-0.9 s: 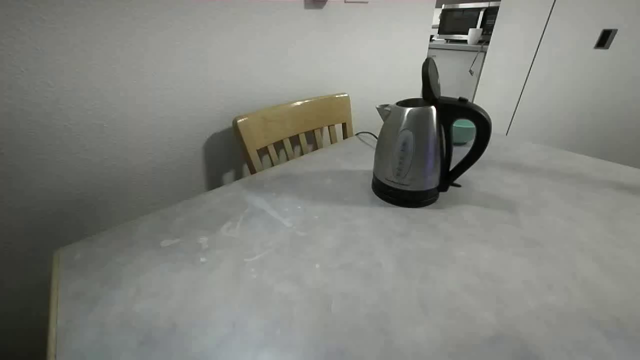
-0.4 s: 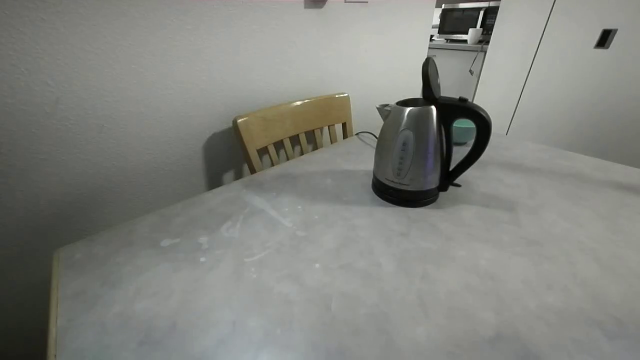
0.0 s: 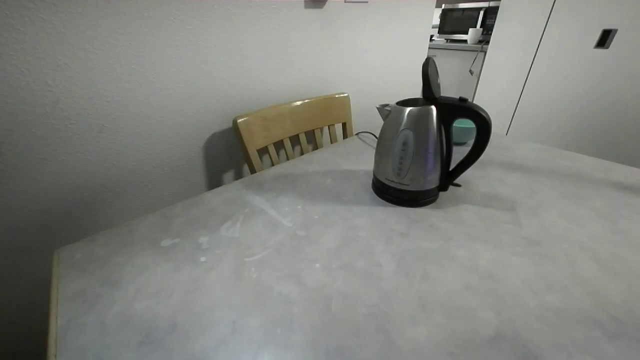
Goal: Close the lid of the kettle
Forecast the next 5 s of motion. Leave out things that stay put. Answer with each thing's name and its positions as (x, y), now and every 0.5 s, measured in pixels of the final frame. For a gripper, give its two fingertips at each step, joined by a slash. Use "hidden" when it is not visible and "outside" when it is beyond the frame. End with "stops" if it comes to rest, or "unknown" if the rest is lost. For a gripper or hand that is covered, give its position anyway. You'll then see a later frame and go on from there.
black kettle lid: (431, 80) (431, 80) (431, 80) (431, 80) (431, 80) (429, 81) (421, 90) (414, 101) stops
gripper: outside (533, 5)/outside (485, 33)/(488, 29) (451, 51)/(451, 51) (437, 44)/(437, 44) (435, 63)/(435, 63) (417, 83)/(417, 83) (408, 100)/(409, 100) (404, 100)/(404, 101) (403, 60)/(403, 60) (459, 34)/(459, 35)

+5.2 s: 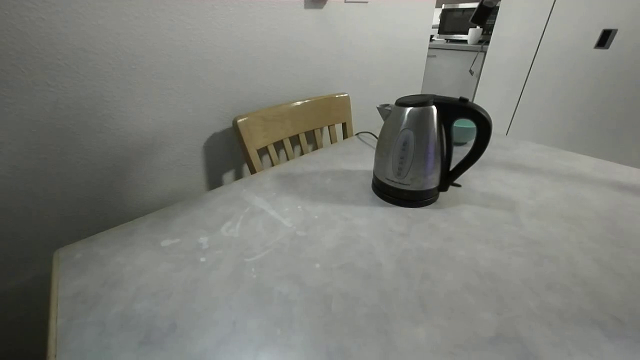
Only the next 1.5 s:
gripper: (476, 26)/(476, 26) (484, 18)/(485, 16) (478, 14)/(483, 5) (465, 12)/outside

